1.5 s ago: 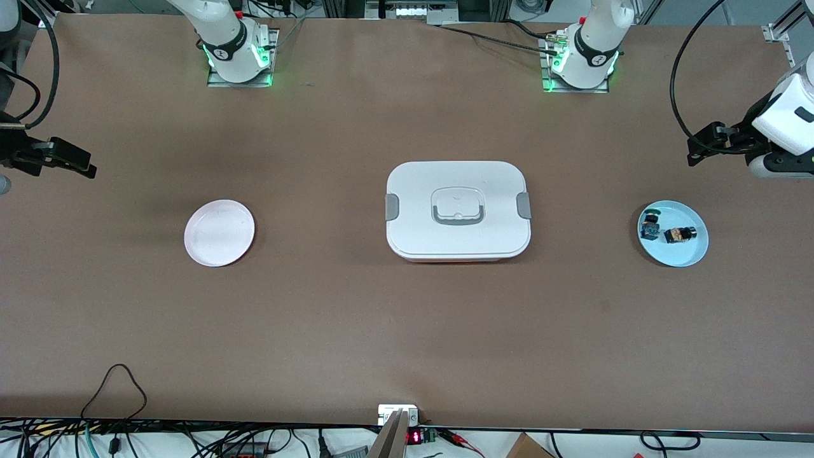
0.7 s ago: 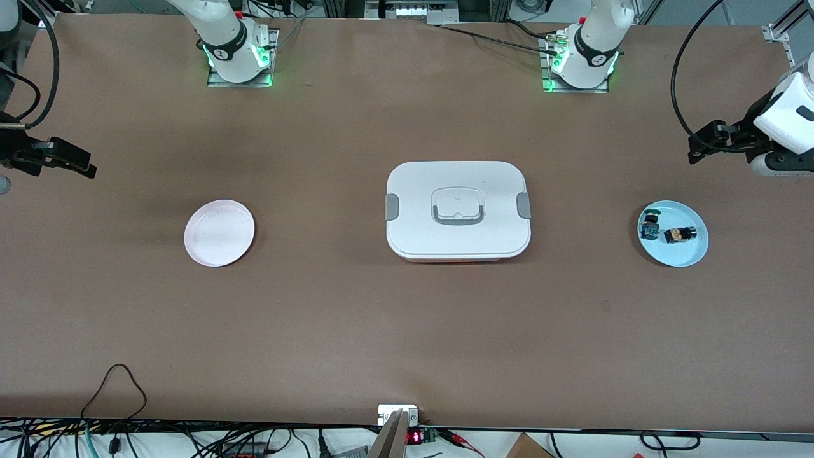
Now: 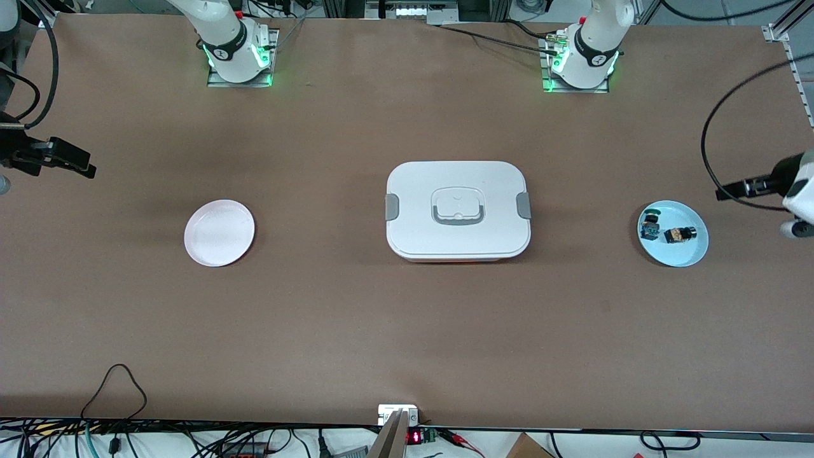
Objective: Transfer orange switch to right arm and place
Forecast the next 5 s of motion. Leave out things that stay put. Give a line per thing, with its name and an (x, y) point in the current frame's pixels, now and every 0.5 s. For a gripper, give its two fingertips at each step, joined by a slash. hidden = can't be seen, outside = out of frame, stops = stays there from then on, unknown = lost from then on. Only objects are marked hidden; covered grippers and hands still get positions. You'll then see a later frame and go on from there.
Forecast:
orange and black switch: (680, 234) (680, 234) (680, 234) (680, 234) (680, 234) (690, 230) (687, 227) (641, 225) (569, 208) (493, 190) (430, 177)
robot's left gripper: (718, 195)/(764, 188) (708, 234)/(748, 226) (678, 241)/(713, 236) (670, 240)/(703, 235) (667, 239)/(691, 236) (685, 241)/(713, 240) (691, 227)/(720, 235) (639, 224)/(654, 246) (566, 193)/(565, 224) (490, 168)/(484, 203) (411, 160)/(412, 196)
robot's right gripper: (41, 171)/(91, 174) (41, 171)/(91, 174) (41, 171)/(91, 174) (41, 171)/(91, 173) (41, 171)/(91, 173) (41, 171)/(91, 173) (41, 171)/(91, 173) (42, 171)/(92, 173) (54, 172)/(101, 173) (125, 180)/(155, 175) (199, 171)/(207, 156)

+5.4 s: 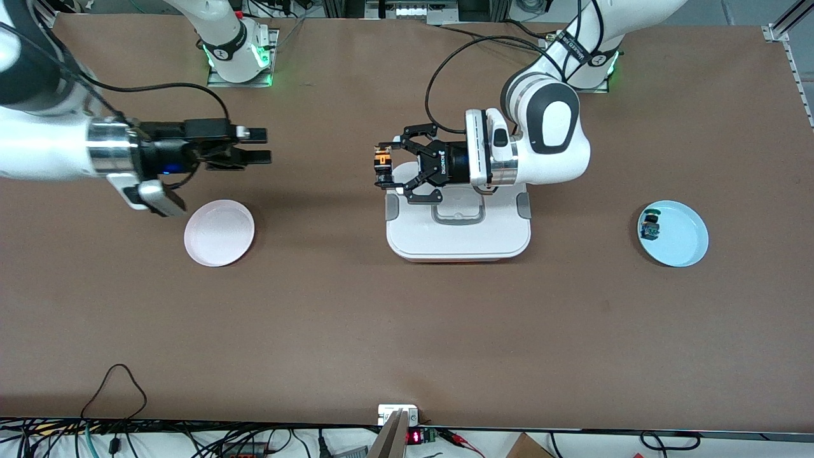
orange and black switch: (383, 165) (382, 165) (380, 164) (379, 164) (379, 164) (379, 164) (379, 164) (379, 164) (345, 173) (310, 182) (275, 190)
robot's left gripper: (379, 149)/(381, 185) (378, 149)/(380, 185) (376, 147)/(378, 183) (375, 147)/(377, 183) (375, 147)/(377, 183) (375, 147)/(377, 183) (375, 147)/(377, 183) (375, 147)/(377, 183) (381, 143)/(384, 191) (404, 146)/(406, 197) (431, 141)/(432, 190)
robot's right gripper: (271, 156)/(267, 137) (309, 161)/(301, 143) (350, 164)/(343, 149) (368, 161)/(362, 145) (377, 157)/(370, 142) (379, 158)/(374, 143) (384, 156)/(379, 142) (387, 154)/(385, 147) (386, 156)/(383, 148) (350, 177)/(348, 170) (277, 180)/(279, 172)

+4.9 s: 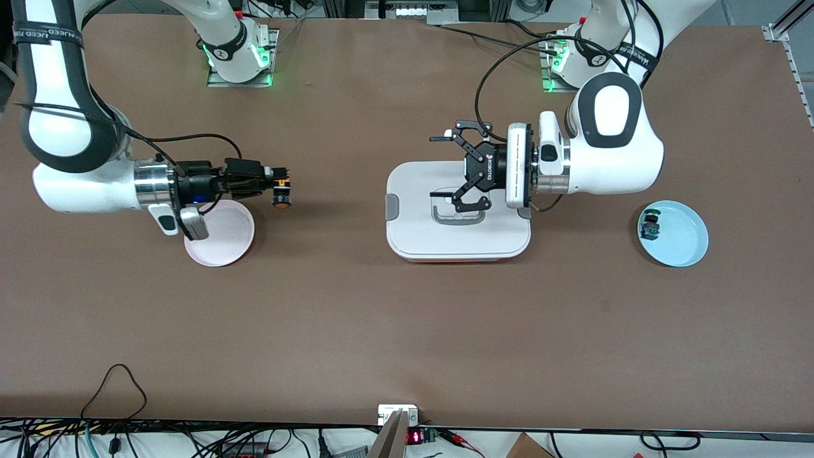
orange and black switch: (281, 190) (235, 192) (187, 212) (195, 223) (205, 226) (216, 229) stops
robot's left gripper: (430, 141)/(430, 191) (443, 148)/(452, 191) (478, 143)/(501, 177) (535, 144)/(575, 162) (642, 165)/(691, 168) (674, 159)/(727, 166) (673, 167)/(724, 174) (671, 173)/(722, 178) stops
robot's right gripper: (285, 181)/(286, 173) (227, 189)/(234, 176) (171, 218)/(178, 203) (179, 232)/(183, 217) (196, 237)/(198, 223) (204, 238)/(205, 225) (213, 243)/(215, 224) (181, 253)/(189, 218) (133, 237)/(160, 201) (133, 194)/(175, 178) (67, 182)/(117, 171)

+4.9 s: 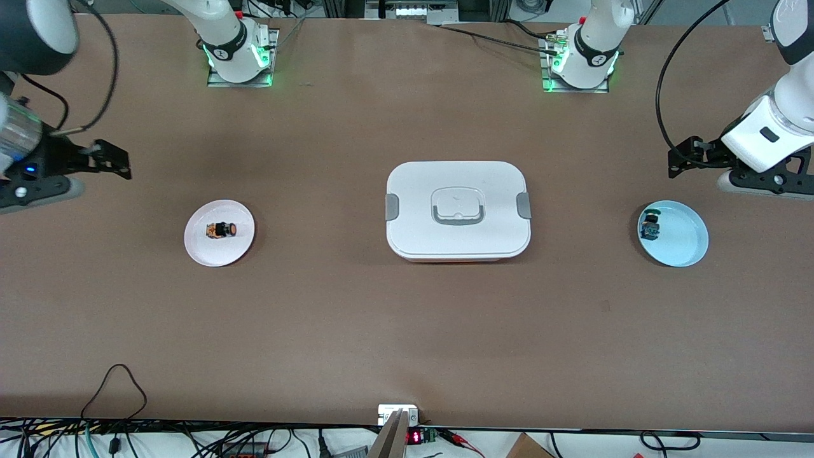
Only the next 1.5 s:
robot's right gripper: (76, 187)/(127, 175) (44, 168)/(89, 166) (39, 159)/(91, 159) (49, 152)/(99, 154)

